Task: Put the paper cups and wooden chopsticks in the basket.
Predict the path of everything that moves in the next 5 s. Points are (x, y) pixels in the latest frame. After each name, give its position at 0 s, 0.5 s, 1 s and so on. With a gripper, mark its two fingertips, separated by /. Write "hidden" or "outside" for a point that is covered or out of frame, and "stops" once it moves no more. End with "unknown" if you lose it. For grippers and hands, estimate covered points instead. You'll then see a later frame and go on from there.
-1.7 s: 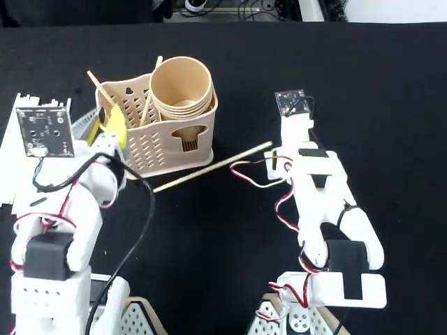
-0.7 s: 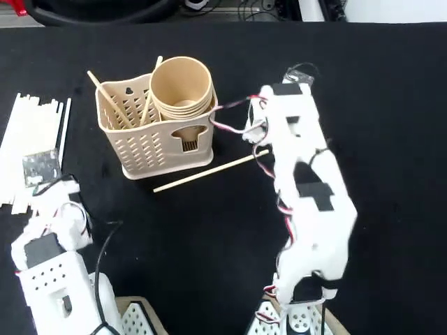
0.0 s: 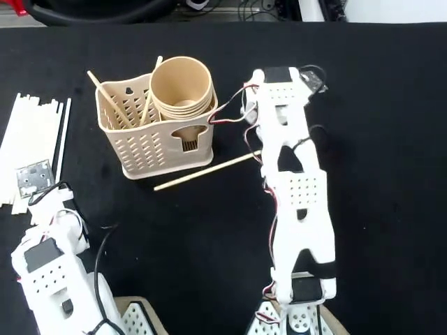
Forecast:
wooden chopstick: (212, 170) (211, 168) (211, 167) (211, 167) (210, 166) (210, 167) (214, 173) (220, 160) (226, 143) (139, 35) (136, 48)
right gripper: (261, 142)/(272, 155) (268, 138)/(279, 151) (270, 138)/(279, 152) (264, 142)/(272, 156) (261, 146)/(267, 157) (259, 149)/(263, 155) (260, 142)/(263, 146) (260, 119)/(263, 123) (244, 82)/(250, 84) outside (129, 9)/(138, 7)

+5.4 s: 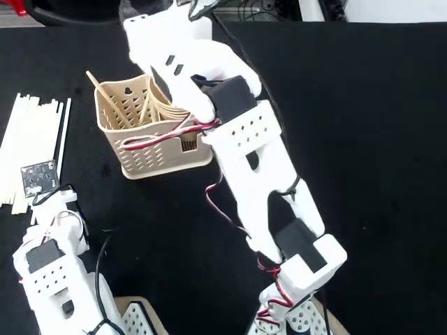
wooden chopstick: (148, 77) (120, 103) (120, 109) stops
wooden chopstick: (62, 149) (62, 149) (62, 149) (62, 149) (62, 149) (61, 149) (59, 148) (53, 147) (34, 124) (44, 85) (87, 66)
left gripper: (58, 216)/(72, 212) (57, 216)/(71, 212) (43, 187)/(60, 184) (50, 153)/(67, 151) (56, 137)/(72, 134) (57, 134)/(70, 132) (57, 132)/(66, 130) (49, 124)/(55, 122) (15, 93)/(21, 91) (22, 71)/(29, 69) (77, 61)/(84, 59)
right gripper: (129, 29)/(144, 28) (171, 31)/(189, 28) (301, 87)/(317, 90) (318, 128)/(331, 132) (309, 146)/(318, 148) (305, 147)/(314, 149) (305, 147)/(314, 149) (303, 147)/(312, 149) (294, 148)/(303, 149) (289, 149)/(299, 149) (288, 149)/(298, 149)

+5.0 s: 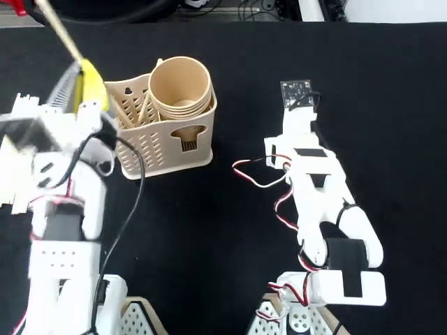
wooden chopstick: (87, 66) (114, 100) (118, 105) stops
wooden chopstick: (40, 154) (40, 154) (40, 154) (40, 154) (40, 154) (40, 154) (42, 154) (42, 154) (36, 153) (29, 152) (28, 158)
wooden chopstick: (52, 156) (52, 156) (52, 156) (52, 156) (52, 156) (52, 156) (61, 156) stops
wooden chopstick: (45, 157) (45, 157) (45, 157) (45, 157) (45, 157) (45, 157) (56, 161) (59, 167) stops
left gripper: (77, 61)/(84, 59) (92, 79)/(117, 73) (8, 100)/(25, 94) (20, 128)/(37, 125) (29, 130)/(45, 126) (38, 131)/(51, 128) (41, 135)/(50, 133) (43, 137)/(47, 135) (37, 134)/(42, 132) (31, 131)/(36, 128) (11, 126)/(17, 124)

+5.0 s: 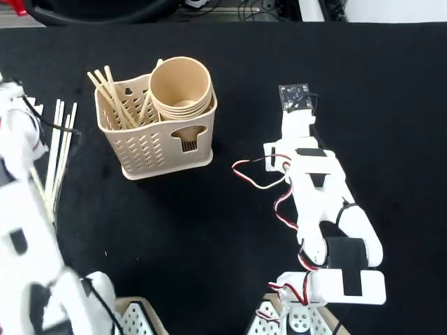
wooden chopstick: (28, 158) (22, 75) (38, 68) (98, 82) (138, 93) (149, 98) stops
small bundle of wooden chopsticks: (54, 152) (54, 152) hidden hidden (54, 152) (54, 152) (54, 152) (54, 152) (49, 149) (45, 146) (40, 142)
wooden chopstick: (64, 156) (64, 156) (64, 156) (64, 156) (64, 156) (64, 156) (64, 156) (59, 155) (55, 155) (50, 155) (45, 155)
wooden chopstick: (59, 167) hidden hidden hidden hidden (59, 167) (59, 167) (56, 163) (51, 159) (47, 154) (42, 149)
left gripper: (11, 126)/(17, 124) (14, 71)/(24, 68) (15, 55)/(26, 52) (67, 66)/(85, 61) (79, 85)/(101, 81) (34, 119)/(53, 115) (52, 135)/(71, 132) (52, 131)/(66, 127) (47, 126)/(59, 123) (42, 122)/(52, 119) (38, 117)/(45, 115)

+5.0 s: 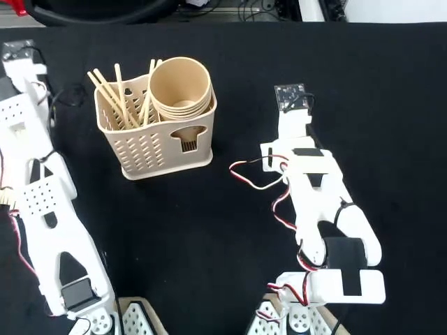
wooden chopstick: (124, 104) (124, 104) (124, 104) (124, 104) (124, 104) (124, 104) (124, 104) (124, 104) (122, 106) (119, 108) (117, 110)
small bundle of wooden chopsticks: (40, 142) (36, 138) (31, 133) (27, 119) (46, 93) (78, 67) (91, 59) (105, 76) (109, 90) (110, 104) (111, 115)
wooden chopstick: (45, 155) (49, 160) (53, 165) (53, 166) (53, 166) hidden (53, 166) stops
wooden chopstick: (42, 149) (46, 146) (50, 142) (44, 139) stops
left gripper: (38, 117)/(45, 115) (28, 109)/(35, 107) (19, 100)/(26, 98) (10, 75)/(18, 73) (24, 54)/(34, 51) (59, 45)/(70, 41) (71, 38)/(81, 32) (82, 53)/(87, 37) (63, 79)/(71, 66) (37, 108)/(51, 100) (16, 131)/(35, 128)

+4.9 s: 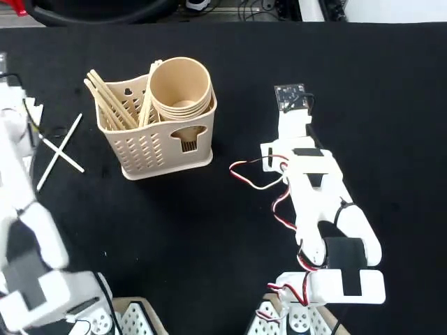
small bundle of wooden chopsticks: (25, 156) (25, 156) (25, 156) (26, 157) (20, 151) (11, 143) (16, 134) (13, 128) (10, 117) (33, 109) (71, 105)
wooden chopstick: (44, 139) (44, 139) (45, 136) (69, 126) (83, 123) (92, 121) stops
left gripper: (15, 131)/(34, 127) (18, 135)/(36, 131) (19, 133)/(38, 128) (29, 136)/(39, 133) (21, 128)/(29, 126) (7, 117)/(15, 114) outside outside (0, 69)/(1, 66) (19, 69)/(23, 66) (50, 70)/(60, 65)

